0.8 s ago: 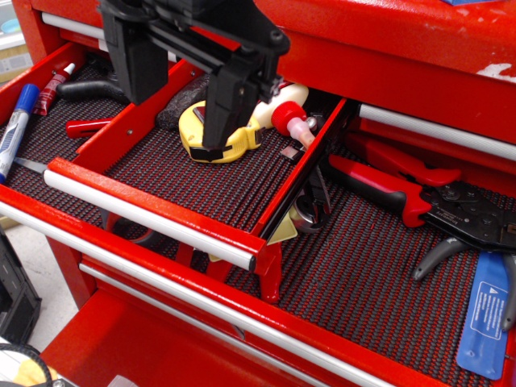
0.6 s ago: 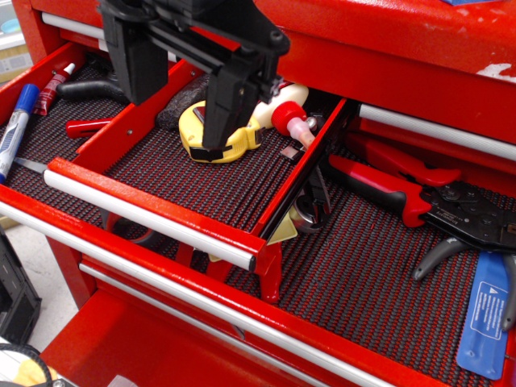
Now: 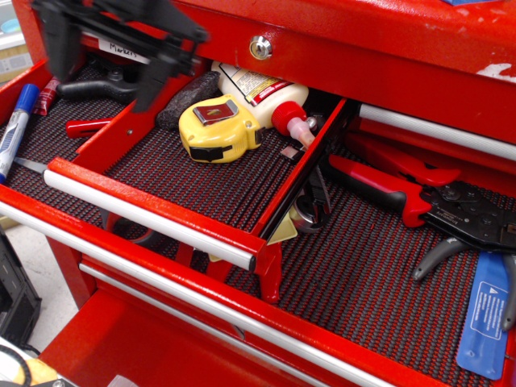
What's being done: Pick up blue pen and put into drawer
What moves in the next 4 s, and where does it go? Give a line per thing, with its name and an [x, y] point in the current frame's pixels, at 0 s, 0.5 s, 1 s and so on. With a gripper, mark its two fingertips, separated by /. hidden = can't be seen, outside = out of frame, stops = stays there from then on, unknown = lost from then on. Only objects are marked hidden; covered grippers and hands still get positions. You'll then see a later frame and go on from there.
blue and white marker pen: [14, 133] [14, 133] [14, 133] [14, 133] [21, 120] [36, 89] [51, 57] [88, 47] [214, 122]
black robot gripper: [63, 80]/[139, 111] outside outside [0, 110]/[21, 130] [6, 105]/[37, 120] [22, 78]/[52, 91] [37, 51]/[66, 61] [67, 38]/[98, 46] [149, 82]/[203, 90]

